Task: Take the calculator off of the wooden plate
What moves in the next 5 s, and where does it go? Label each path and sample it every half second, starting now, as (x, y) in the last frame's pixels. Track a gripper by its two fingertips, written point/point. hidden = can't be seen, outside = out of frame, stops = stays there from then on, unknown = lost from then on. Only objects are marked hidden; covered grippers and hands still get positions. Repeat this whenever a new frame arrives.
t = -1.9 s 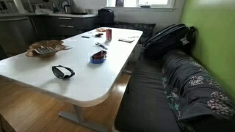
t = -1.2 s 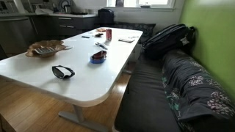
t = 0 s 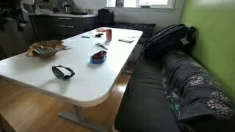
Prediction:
gripper: (21, 31)/(3, 32) (39, 43)/(20, 44) (43, 42)/(25, 43) (40, 44)/(24, 46) (39, 45)/(23, 49) (43, 40)/(28, 45) (45, 44)/(31, 49) (46, 45)/(33, 52) (47, 46)/(36, 54) (49, 47)/(39, 55) (52, 44)/(44, 53)

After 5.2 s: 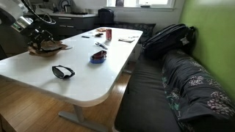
gripper: (54, 43)/(47, 51) (56, 45)/(53, 49) (57, 43)/(57, 43) (62, 39)/(60, 41) (66, 35)/(59, 42) (67, 31)/(59, 40) (74, 35)/(65, 40) (69, 38)/(61, 39) (64, 41)/(57, 38) (60, 39)/(51, 33) (59, 42)/(49, 35)

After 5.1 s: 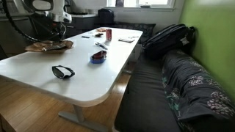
calculator: (54, 47) (54, 47) (54, 47) (54, 47) (54, 47) (54, 47) (55, 47) (57, 47) (61, 46) (64, 42) (69, 39)
gripper: (60, 42)/(51, 35) (61, 40)/(51, 33) (67, 42)/(57, 33) (66, 44)/(56, 35) (66, 48)/(56, 40) (69, 46)/(59, 39) (65, 47)/(54, 39) (66, 48)/(56, 41) (66, 48)/(59, 43) (61, 43)/(60, 41) (63, 36)/(62, 34)

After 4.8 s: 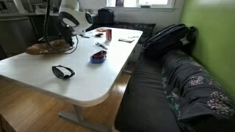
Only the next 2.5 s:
calculator: (66, 40) (74, 38) (82, 36) (82, 36) (80, 43) (81, 44)
gripper: (61, 38)/(60, 36) (73, 34)/(72, 33) (87, 30)/(86, 29) (92, 28)/(91, 26) (89, 36)/(88, 34) (89, 38)/(88, 36)

